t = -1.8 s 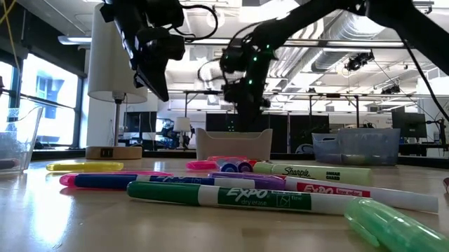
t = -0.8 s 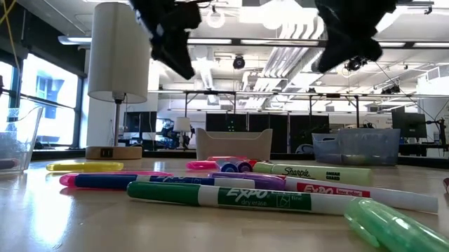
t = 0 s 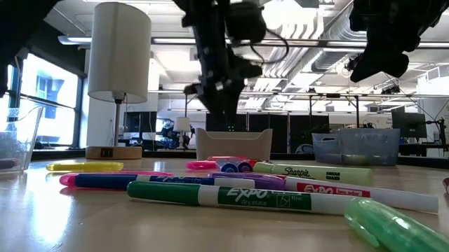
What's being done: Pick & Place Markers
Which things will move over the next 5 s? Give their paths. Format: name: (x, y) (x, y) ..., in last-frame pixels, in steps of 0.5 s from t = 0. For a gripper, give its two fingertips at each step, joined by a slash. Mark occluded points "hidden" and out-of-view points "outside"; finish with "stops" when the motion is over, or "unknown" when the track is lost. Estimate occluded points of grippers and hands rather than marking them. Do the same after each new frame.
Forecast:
reddish pink highlighter: (227, 160) (227, 160) (227, 160) (231, 160) (229, 160) (229, 160) (229, 160) (232, 160) (242, 146) (272, 83) hidden
thin black and white marker: hidden hidden hidden hidden (333, 167) (361, 167) (384, 167) (401, 167) (415, 166) (420, 166) (420, 166)
thick red marker: (247, 165) (247, 165) (250, 165) (262, 165) (267, 165) (267, 165) (267, 165) (275, 165) (289, 165) (305, 165) (309, 166)
robot's left gripper: (224, 126)/(233, 125) (221, 151)/(230, 151) (224, 160)/(234, 160) (231, 159)/(232, 159) (260, 73)/(260, 73) (251, 91)/(252, 90) (232, 143)/(241, 142) (225, 174)/(232, 174) (231, 159)/(235, 158) (288, 34)/(292, 29) outside
robot's right gripper: (351, 81)/(351, 81) (351, 79)/(351, 79) (350, 79)/(350, 79) (349, 79)/(349, 79) (338, 64)/(339, 66) (339, 45)/(340, 53) (337, 51)/(339, 58) (338, 51)/(339, 59) (338, 51)/(339, 59) (325, 23)/(325, 33) outside

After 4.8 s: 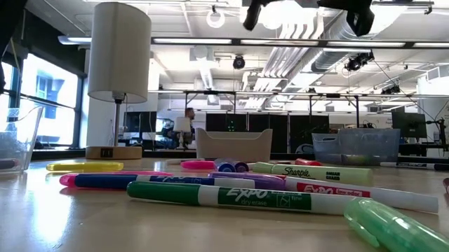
reddish pink highlighter: hidden hidden hidden hidden hidden hidden hidden hidden (323, 43) (337, 80) (345, 132)
robot's left gripper: outside outside outside outside outside outside outside outside (274, 25)/outside (225, 51)/(235, 34) (218, 57)/(225, 42)
robot's right gripper: outside/(317, 2) outside outside outside outside outside outside outside (316, 13)/(317, 15) (336, 70)/(338, 71) (339, 124)/(344, 124)

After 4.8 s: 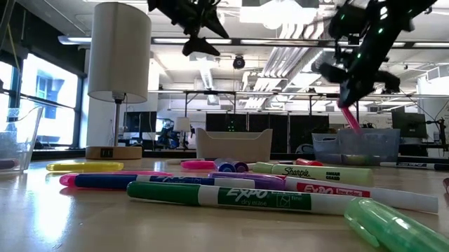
reddish pink highlighter: (350, 118) (337, 152) (335, 155) (332, 158) stops
thin black and white marker: (420, 166) (420, 166) (420, 166) (420, 166) (420, 166) (420, 166) (419, 166) (416, 166) (382, 146) (347, 127) (296, 69)
robot's left gripper: (221, 54)/(229, 38) (214, 61)/(221, 46) (211, 63)/(221, 47) (216, 53)/(232, 36) (205, 55)/(222, 39) (191, 61)/(206, 48) (191, 61)/(205, 48) (197, 59)/(213, 45) (184, 62)/(195, 50) (127, 109)/(136, 102) (188, 68)/(195, 46)
robot's right gripper: (340, 108)/(343, 108) (338, 125)/(346, 126) (331, 100)/(339, 105) (347, 85)/(352, 91) (365, 118)/(365, 119) (397, 146)/(398, 146) (411, 156)/(420, 149) (411, 177)/(419, 173) (394, 171)/(397, 172) (363, 156)/(364, 157) (285, 63)/(286, 64)

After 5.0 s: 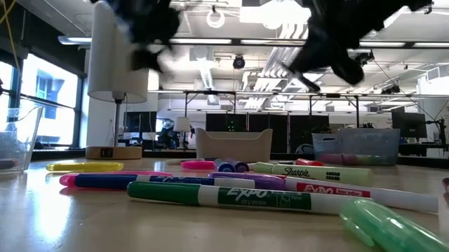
thin black and white marker: (299, 76) (269, 1) hidden hidden hidden hidden (53, 7) hidden hidden hidden hidden
robot's left gripper: (176, 78)/(183, 57) outside outside outside outside (160, 27)/(161, 24) outside outside outside outside outside
robot's right gripper: (288, 70)/(289, 72) outside outside outside outside (294, 30)/(299, 38) (291, 50)/(295, 59) (278, 23)/(281, 36) (282, 18)/(286, 33) (284, 22)/(287, 35) (269, 8)/(270, 10)

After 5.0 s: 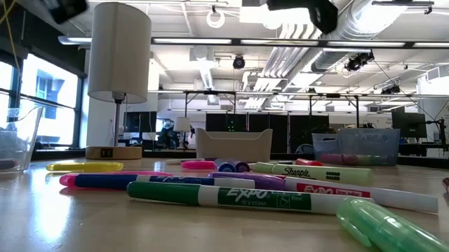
pale green Sharpie highlighter: (313, 173) (313, 173) (313, 173) (313, 173) (313, 173) (314, 161) (324, 119) (339, 62) (345, 112) (350, 145) (354, 151)
robot's left gripper: outside (136, 20)/(136, 20) (134, 19)/(134, 19) (133, 19)/(133, 19) (132, 19)/(132, 19) (132, 19)/(132, 19) (138, 18)/(138, 18) (150, 26)/(150, 26) (171, 33)/(171, 33) (178, 60)/(178, 60) (175, 67)/(182, 59)
robot's right gripper: (266, 6)/(267, 8) (274, 74)/(276, 75) (278, 137)/(287, 135) (268, 150)/(280, 148) (274, 176)/(284, 172) (275, 175)/(278, 174) (288, 57)/(290, 58) (321, 58)/(323, 58) (330, 111)/(332, 111) (338, 129)/(339, 129) (322, 89)/(322, 90)

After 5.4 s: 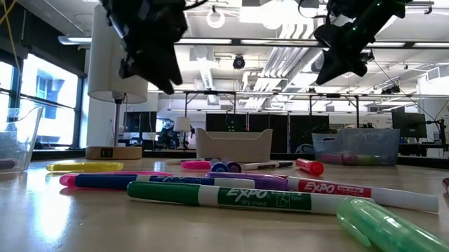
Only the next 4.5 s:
slim translucent yellow highlighter: (85, 167) (85, 167) (83, 167) (82, 167) (164, 111) (224, 81) (236, 121) hidden hidden hidden
robot's left gripper: (170, 92)/(177, 84) (125, 142)/(126, 142) (97, 169)/(95, 172) (102, 174)/(102, 175) (172, 117)/(174, 116) (232, 77)/(233, 77) (238, 130)/(239, 130) (241, 135)/(244, 135) (246, 110)/(249, 108) (249, 70)/(250, 69)

